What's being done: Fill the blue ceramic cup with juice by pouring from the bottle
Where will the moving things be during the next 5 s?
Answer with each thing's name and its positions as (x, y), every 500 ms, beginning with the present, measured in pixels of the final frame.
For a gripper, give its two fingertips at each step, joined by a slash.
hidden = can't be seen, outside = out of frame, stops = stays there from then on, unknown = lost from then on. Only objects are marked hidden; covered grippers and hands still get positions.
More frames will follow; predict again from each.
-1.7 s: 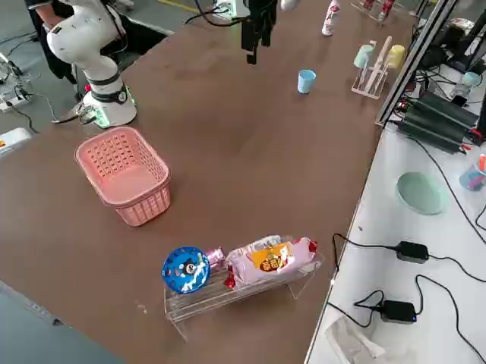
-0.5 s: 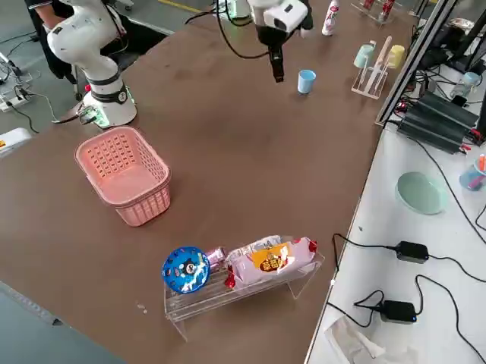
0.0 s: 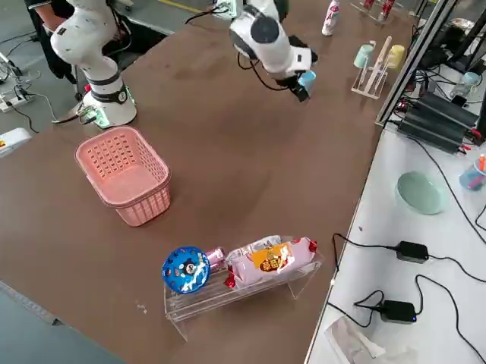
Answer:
robot's left gripper: outside outside outside (330, 5)/(344, 9) (329, 9)/(343, 13) (327, 12)/(341, 17) (323, 15)/(337, 20) (323, 16)/(335, 21) (324, 17)/(334, 21) (326, 16)/(335, 20) (330, 13)/(339, 18)
robot's right gripper: (301, 98)/(285, 83) (301, 104)/(287, 91) (309, 94)/(293, 85) (313, 96)/(298, 87) (315, 98)/(300, 89) (314, 97)/(299, 87) (311, 96)/(296, 87) (309, 95)/(294, 86) (308, 92)/(293, 82) stops

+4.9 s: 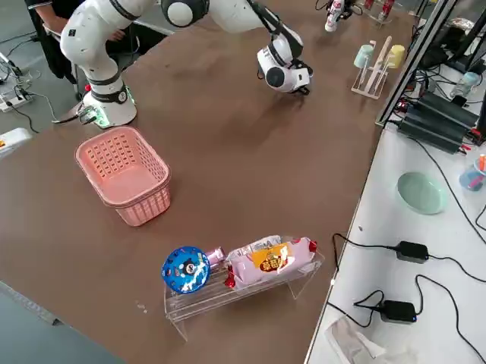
white and pink juice bottle: (335, 14) (338, 18) (342, 23) (339, 32) (335, 40) (331, 46) (326, 49) (321, 50) stops
robot's left gripper: (330, 13)/(338, 17) (333, 19)/(342, 23) (335, 25)/(345, 30) (333, 34)/(343, 40) (328, 46)/(339, 51) (326, 50)/(337, 54) (320, 54)/(330, 58) (315, 56)/(325, 60) (316, 53)/(327, 56) (314, 54)/(325, 57) (317, 53)/(328, 55)

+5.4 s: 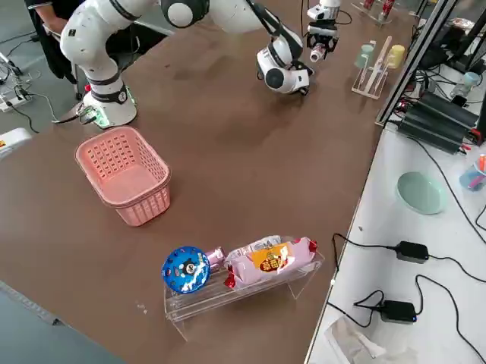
white and pink juice bottle: (318, 52) (315, 55) (313, 56) (313, 56) (313, 56) (313, 56) (315, 53) (322, 40) (329, 27) (335, 15) (337, 6)
robot's left gripper: (314, 55)/(325, 57) (311, 57)/(322, 59) (312, 57)/(323, 59) (312, 56)/(323, 58) (312, 56)/(323, 58) (312, 56)/(323, 58) (311, 57)/(322, 59) (313, 57)/(324, 58) (320, 38)/(330, 42) (328, 17)/(338, 22) outside/(338, 6)

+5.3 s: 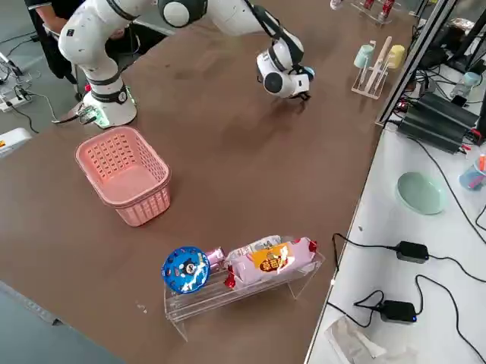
white and pink juice bottle: (338, 1) (343, 1) (339, 8) (336, 16) hidden hidden (336, 17) stops
robot's left gripper: outside outside (335, 7)/(344, 10) (331, 17)/(340, 20) (331, 19)/(340, 21) (331, 20)/(340, 21) (330, 19)/(341, 21) (329, 18)/(344, 20) (330, 13)/(345, 16) (334, 9)/(349, 11) outside
robot's right gripper: (306, 95)/(294, 86) (315, 92)/(301, 82) (320, 102)/(303, 91) (324, 117)/(313, 101) (321, 129)/(321, 110) (302, 120)/(311, 100) (276, 109)/(292, 91) (250, 85)/(268, 70) (245, 80)/(263, 65) stops

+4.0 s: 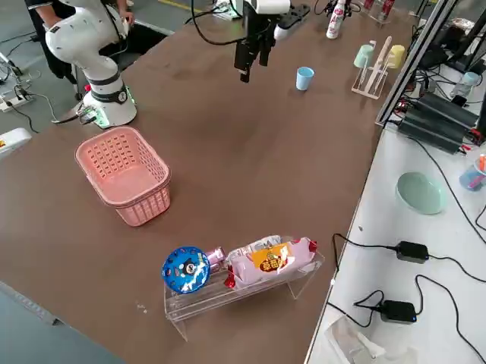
robot's left gripper: (330, 13)/(345, 16) (334, 9)/(349, 11) outside outside outside outside outside outside outside stops
robot's right gripper: (245, 80)/(263, 65) (242, 80)/(260, 65) (242, 79)/(260, 65) (243, 78)/(262, 64) (245, 75)/(263, 61) (247, 73)/(265, 58) (251, 69)/(268, 54) (252, 68)/(270, 52) (252, 67)/(270, 52) (253, 62)/(271, 47) (254, 59)/(270, 45)

